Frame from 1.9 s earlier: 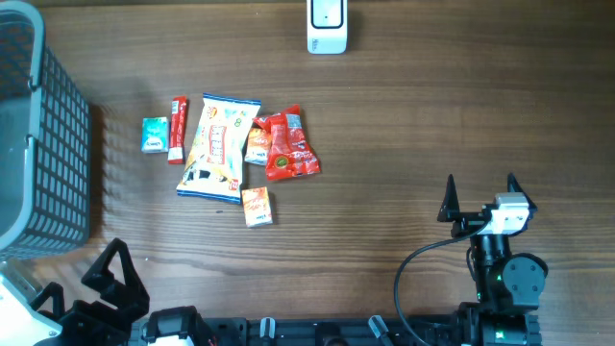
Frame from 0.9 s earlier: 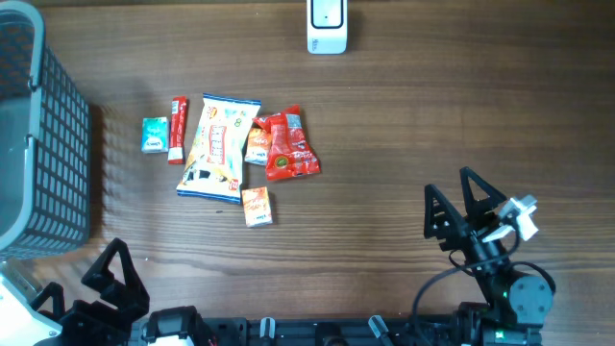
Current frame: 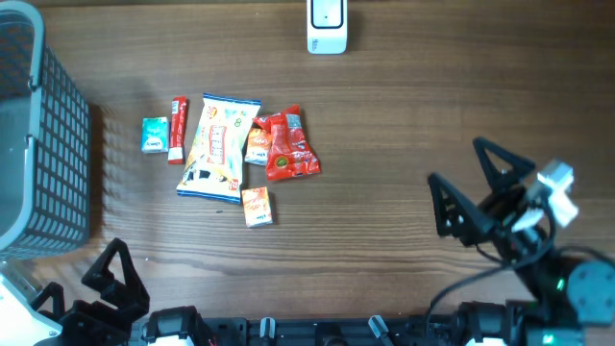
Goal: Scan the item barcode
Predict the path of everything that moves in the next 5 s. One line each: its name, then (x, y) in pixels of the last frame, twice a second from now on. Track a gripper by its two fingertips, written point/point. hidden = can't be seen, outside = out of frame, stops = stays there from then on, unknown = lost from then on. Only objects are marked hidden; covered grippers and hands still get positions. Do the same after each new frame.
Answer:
robot's right gripper: (434, 172)/(474, 138) (410, 134)/(434, 117) (383, 129)/(394, 133) (332, 148)/(365, 147) (340, 139)/(388, 139) (294, 121)/(338, 129) (293, 135)/(334, 136) (314, 131)/(338, 139) (303, 141)/(321, 151) (299, 156)/(304, 158) (306, 158)/(306, 158)

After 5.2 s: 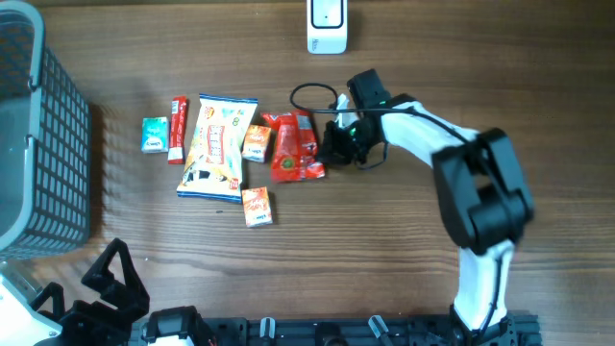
red candy bag: (294, 146) (367, 163) (399, 189) (399, 189) (398, 188) (396, 184) (395, 179) stops
robot's right gripper: (317, 157)/(318, 157) (364, 109)/(364, 110) (357, 131)/(391, 136) (396, 150)/(431, 165) (396, 171)/(424, 186) (377, 156)/(410, 168) (317, 152)/(354, 154) (342, 159)/(383, 152) (351, 173)/(388, 160) (351, 168)/(389, 155) (368, 163)/(389, 156)

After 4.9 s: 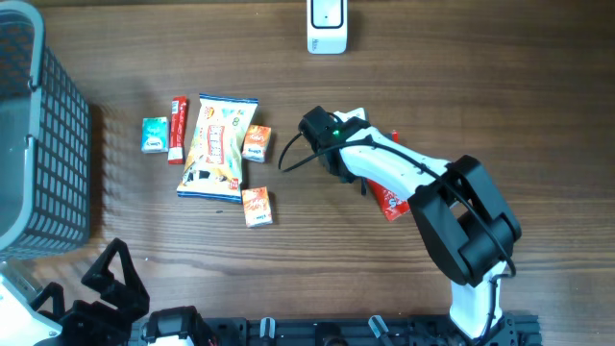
red candy bag: (394, 178) (391, 174) (316, 164) (332, 167) (348, 169) (351, 169) stops
robot's right gripper: (361, 164)/(393, 154) (378, 159)/(382, 157) (305, 141)/(307, 140) (322, 156)/(324, 156) (367, 149)/(402, 163) (362, 132)/(382, 133) (328, 147)/(328, 147) (334, 156)/(334, 156) (338, 167)/(340, 167) (348, 164)/(353, 165) (373, 124)/(404, 128)

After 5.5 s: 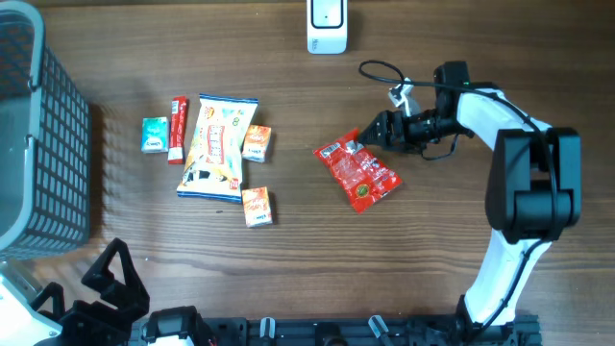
red candy bag: (357, 170) (357, 170) (348, 172) (344, 172) (345, 167) (349, 162) stops
robot's left gripper: (58, 282)/(119, 243) (58, 282)/(119, 243) (58, 282)/(119, 243) (58, 282)/(119, 243) (58, 282)/(119, 243) (58, 282)/(119, 243) (58, 282)/(119, 243) (58, 282)/(119, 243) (58, 258)/(117, 223) (174, 223)/(215, 198) (170, 232)/(214, 208)
robot's right gripper: (359, 140)/(380, 147) (359, 156)/(376, 167) (348, 163)/(365, 171) (357, 175)/(357, 176) (357, 172)/(358, 172) (357, 151)/(358, 151) (346, 164)/(372, 167) (346, 161)/(363, 166) stops

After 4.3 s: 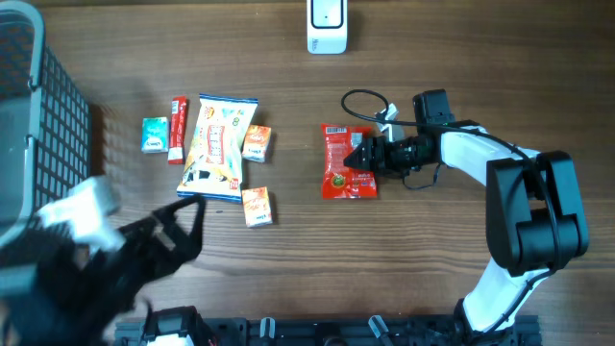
robot's left gripper: (153, 219)/(198, 198) (170, 227)/(213, 204) (172, 234)/(215, 209) (220, 244)/(248, 223) (260, 204)/(289, 189) (282, 161)/(319, 144) (315, 160)/(331, 152) (323, 163)/(334, 157) (342, 155)/(342, 155) (336, 155)/(336, 155) (341, 159)/(341, 159)
robot's right gripper: (346, 163)/(363, 168) (346, 165)/(362, 171) (345, 165)/(362, 171) (345, 165)/(362, 171) (345, 164)/(362, 171) (345, 164)/(362, 171) (345, 164)/(362, 171) (345, 164)/(362, 171) (345, 165)/(363, 172) (357, 168)/(368, 174) (346, 162)/(361, 171)

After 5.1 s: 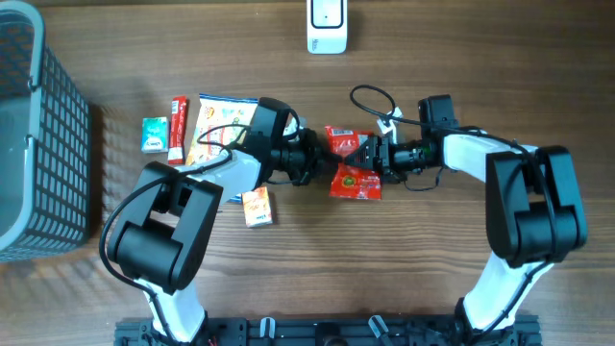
red candy bag: (354, 163) (353, 170) (367, 164) (364, 141) (362, 118) (381, 79) (395, 28) (399, 37) (354, 32) hidden hidden
robot's left gripper: (341, 161)/(341, 161) (329, 182)/(350, 152) (307, 186)/(335, 157) (249, 170)/(283, 141) (183, 174)/(211, 135) (174, 177)/(200, 137) stops
robot's right gripper: (346, 162)/(358, 171) (350, 174)/(350, 174) (366, 164)/(367, 165) (371, 149)/(372, 149) (364, 122)/(365, 121) (383, 86)/(385, 85) (407, 44)/(409, 43) (404, 40)/(405, 38) (356, 32)/(356, 31) outside outside

